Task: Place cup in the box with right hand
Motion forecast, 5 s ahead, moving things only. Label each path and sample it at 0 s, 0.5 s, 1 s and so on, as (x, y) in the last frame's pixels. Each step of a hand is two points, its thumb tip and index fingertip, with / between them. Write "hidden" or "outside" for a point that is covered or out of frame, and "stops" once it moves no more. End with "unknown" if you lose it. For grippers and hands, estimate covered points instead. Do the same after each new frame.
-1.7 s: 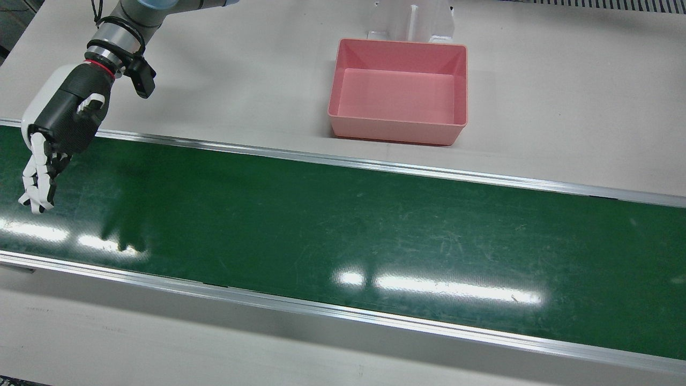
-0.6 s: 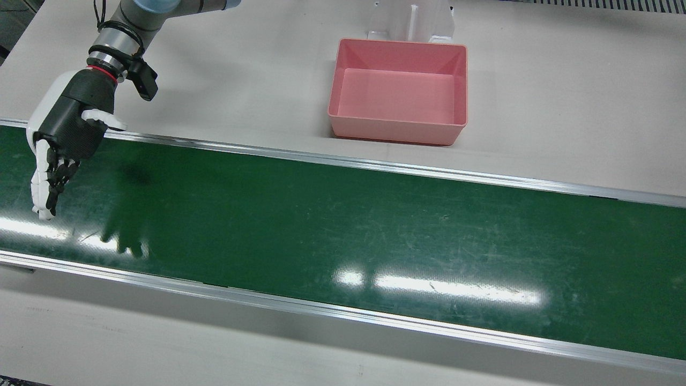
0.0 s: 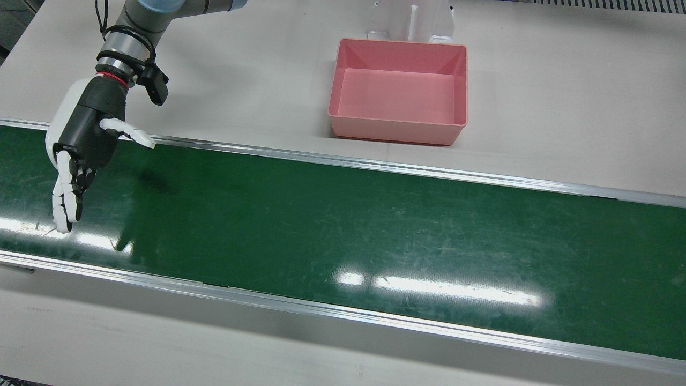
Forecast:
blue plastic cup: hidden hidden hidden hidden hidden (614, 270) (566, 263) (517, 256) (471, 249) (427, 242) (383, 235)
five-fingered robot hand: (154, 146)/(73, 221) (174, 163)/(98, 240) (192, 177)/(121, 256) (191, 166)/(121, 249) (191, 155)/(120, 242) (194, 152)/(124, 242) (199, 159)/(132, 247) (205, 165)/(141, 252) (210, 170)/(147, 255) (215, 171)/(151, 256) (220, 172)/(154, 256)

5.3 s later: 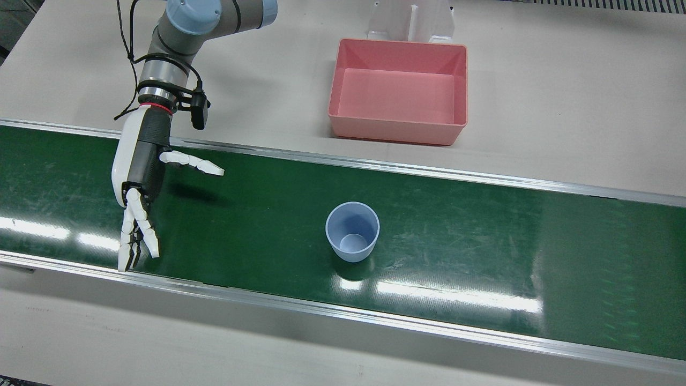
blue plastic cup: (353, 231) (309, 225) (268, 220) (227, 214) (188, 204) (154, 176) (120, 148) (102, 120) (203, 90) (305, 61) (382, 43)
five-fingered robot hand: (223, 173)/(156, 256) (221, 175)/(157, 256) (221, 177)/(159, 256) (221, 177)/(160, 255) (215, 174)/(157, 249) (186, 154)/(136, 223) (156, 134)/(116, 197) (142, 113)/(110, 169) (235, 77)/(217, 133) (329, 42)/(323, 97) (396, 14)/(403, 75)

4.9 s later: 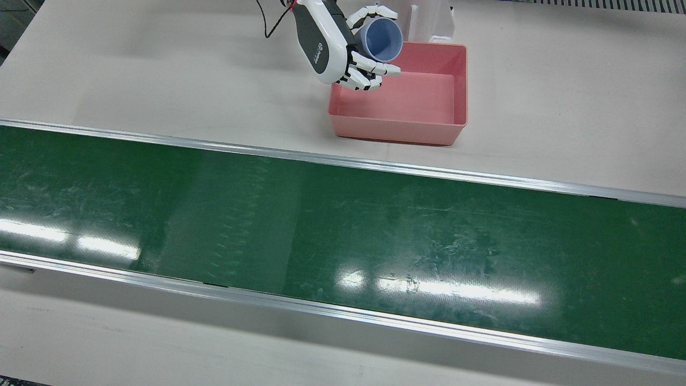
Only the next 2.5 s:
blue plastic cup: (378, 40) (392, 54) (382, 101) (381, 106) stops
five-fingered robot hand: (397, 16)/(401, 71) (395, 11)/(405, 86) (392, 59)/(367, 95) (300, 66)/(264, 95) (215, 66)/(174, 94) outside

